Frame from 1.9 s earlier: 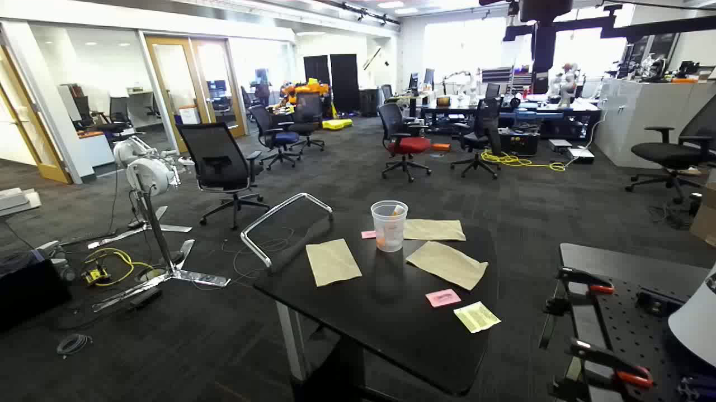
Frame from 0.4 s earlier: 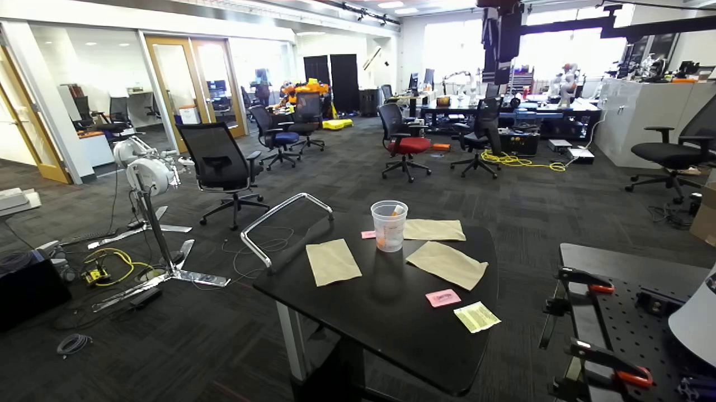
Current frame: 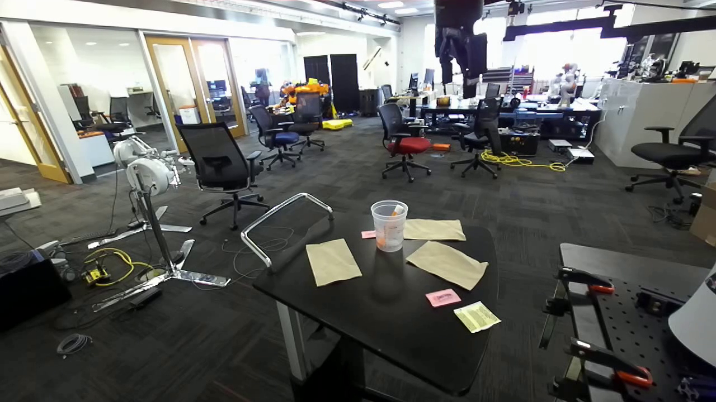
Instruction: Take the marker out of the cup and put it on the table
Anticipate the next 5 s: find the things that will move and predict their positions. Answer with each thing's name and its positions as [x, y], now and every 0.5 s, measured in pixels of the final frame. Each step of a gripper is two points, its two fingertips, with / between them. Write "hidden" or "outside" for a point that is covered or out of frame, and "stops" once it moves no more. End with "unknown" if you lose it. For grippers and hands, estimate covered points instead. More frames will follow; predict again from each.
gripper: [447, 82]/[468, 96] [421, 107]/[448, 118] [414, 123]/[443, 134] [413, 123]/[442, 134] [393, 142]/[421, 154] [391, 156]/[409, 164] [392, 162]/[410, 169] [396, 177]/[413, 183] [394, 185]/[411, 191] [391, 182]/[407, 188] [385, 182]/[401, 188]

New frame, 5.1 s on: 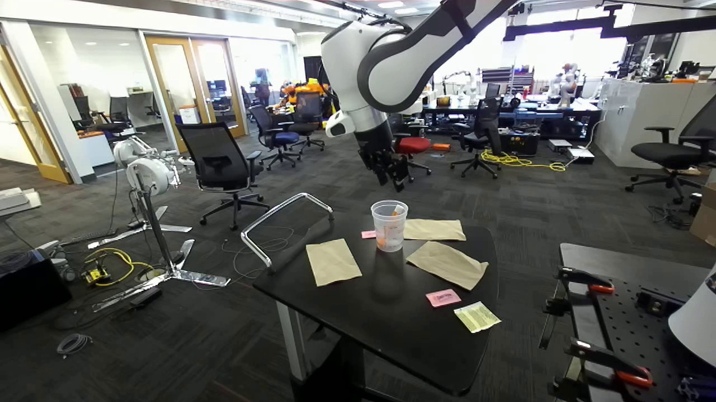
gripper: [384, 184]/[399, 190] [380, 187]/[394, 193] [378, 192]/[391, 198] [379, 197]/[392, 203] [381, 201]/[394, 206] [384, 204]/[396, 209] [385, 208]/[397, 213] [386, 212]/[398, 216] [388, 215]/[400, 220] stops

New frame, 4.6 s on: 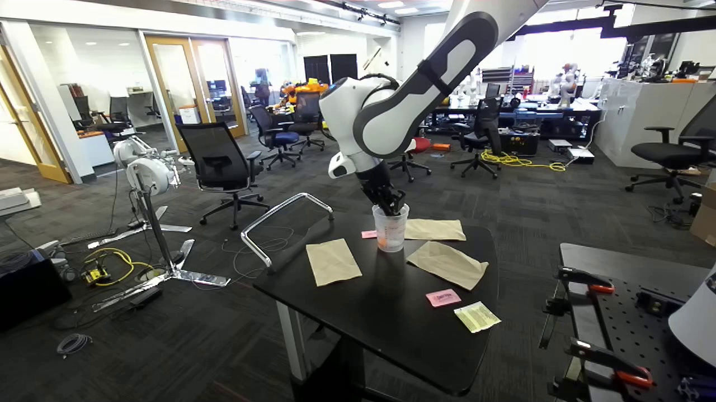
orange and white marker: [390, 226] [392, 224] [394, 223] [395, 219] [401, 190] [403, 166] [401, 158] [390, 175] [380, 206] [376, 238] [385, 259]
gripper: [390, 216]/[398, 219] [391, 217]/[396, 218] [394, 214]/[399, 216] [395, 206]/[400, 207] [399, 181]/[404, 183] [401, 152]/[406, 153] [400, 144]/[405, 146] [391, 160]/[396, 163] [379, 194]/[384, 198] [380, 227]/[384, 232] [389, 247]/[394, 252]

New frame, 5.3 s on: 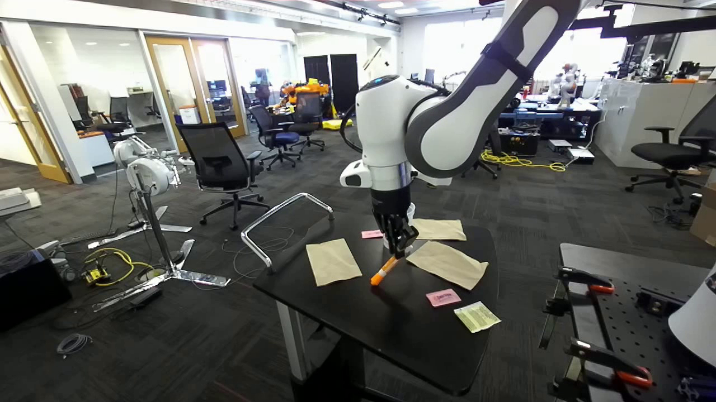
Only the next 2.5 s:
gripper: [394, 252]/[398, 256] [393, 253]/[403, 261] [385, 241]/[407, 260] [386, 221]/[411, 240] [382, 191]/[409, 209] [378, 177]/[407, 195]

